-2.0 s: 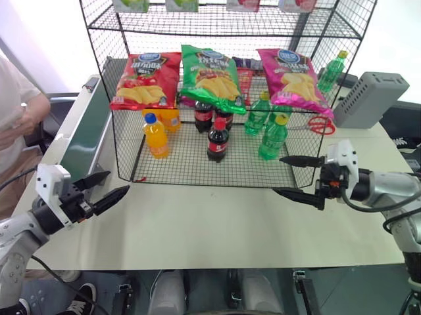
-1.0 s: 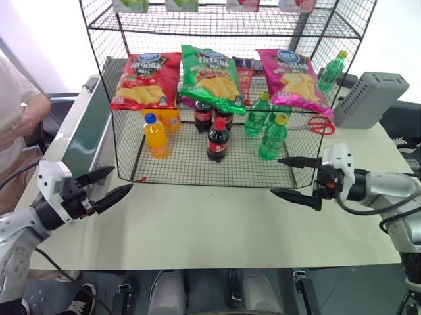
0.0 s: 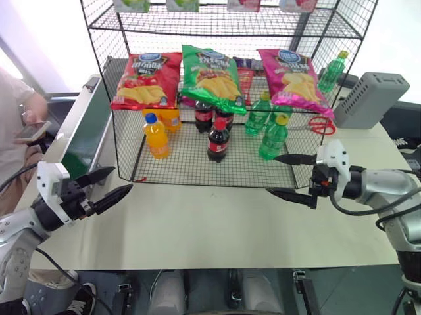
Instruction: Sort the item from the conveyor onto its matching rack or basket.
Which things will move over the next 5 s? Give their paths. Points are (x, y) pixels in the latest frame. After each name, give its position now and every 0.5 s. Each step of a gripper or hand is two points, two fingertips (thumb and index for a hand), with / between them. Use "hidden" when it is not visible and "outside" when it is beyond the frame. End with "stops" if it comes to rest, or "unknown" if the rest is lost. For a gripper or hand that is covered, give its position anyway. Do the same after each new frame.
pink chip bag: (294, 82) (294, 82) (282, 89) (197, 91) (25, 71) (84, 22) (113, 76) (105, 83) (91, 101) (79, 125) (63, 153)
white smartphone: (32, 132) hidden hidden hidden hidden (44, 98) (46, 97) (42, 104) (25, 82) hidden hidden
left gripper: (115, 168)/(133, 184) (115, 171)/(132, 188) (115, 168)/(133, 185) (115, 168)/(133, 184) (115, 167)/(133, 184) (116, 168)/(134, 184) (116, 168)/(133, 185) (113, 170)/(131, 187) (107, 169)/(126, 188) (57, 181)/(78, 207) (38, 176)/(60, 202)
right gripper: (273, 158)/(265, 189) (274, 164)/(267, 194) (274, 164)/(267, 194) (274, 164)/(267, 193) (274, 163)/(266, 193) (273, 163)/(266, 193) (271, 161)/(264, 192) (268, 161)/(262, 192) (253, 154)/(247, 182) (214, 160)/(212, 192) (212, 172)/(212, 205)
hand on the right: (21, 130)/(28, 136) (210, 79)/(224, 69) (259, 64)/(272, 48) (185, 62)/(191, 52) (16, 49)/(23, 36) (77, 23)/(85, 17) (118, 79)/(129, 73) (105, 85)/(118, 84) (25, 130)/(35, 133) (36, 133)/(47, 136) (33, 134)/(45, 137)
hand on the left: (28, 120)/(32, 134) outside outside outside (38, 102)/(32, 118) (36, 98)/(33, 116) (36, 98)/(41, 108) (34, 101)/(32, 120) (16, 89)/(28, 82) (10, 97)/(26, 102) (10, 99)/(26, 105)

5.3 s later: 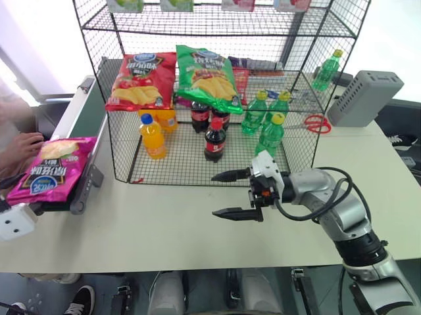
pink chip bag: (54, 169) (45, 181) (46, 161) (121, 177) (158, 172) (164, 163) (179, 160) (176, 161) (226, 142) (280, 105) (296, 96)
left gripper: (28, 173)/(49, 199) (28, 189)/(37, 197) (31, 167)/(34, 173) (104, 169)/(102, 171) (147, 152)/(143, 154) (147, 140)/(143, 144) (153, 134)/(148, 138) (153, 140)/(149, 142) (146, 148)/(145, 143) (160, 156)/(159, 144) (177, 164)/(172, 146)
right gripper: (211, 179)/(212, 213) (218, 170)/(217, 203) (225, 165)/(224, 197) (225, 170)/(233, 201) (209, 178)/(219, 212) (203, 169)/(209, 194) (214, 179)/(224, 213) (212, 186)/(213, 192) (247, 174)/(247, 179) (291, 139)/(290, 143) (315, 110)/(314, 115)

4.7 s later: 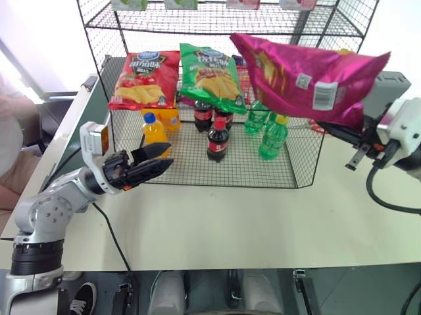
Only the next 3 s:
pink chip bag: (307, 81) (293, 96) (294, 78) (288, 75) (281, 79) stops
left gripper: (174, 160)/(171, 144) (180, 166)/(175, 146) (190, 170)/(180, 145) (194, 168)/(183, 142) (195, 168)/(183, 143) (195, 170)/(183, 146) (192, 172)/(180, 147)
right gripper: (314, 116)/(312, 119) (315, 103)/(313, 109) (312, 86)/(309, 93) (314, 74)/(302, 93) (327, 59)/(298, 101) (324, 73)/(304, 109) (333, 79)/(317, 116)

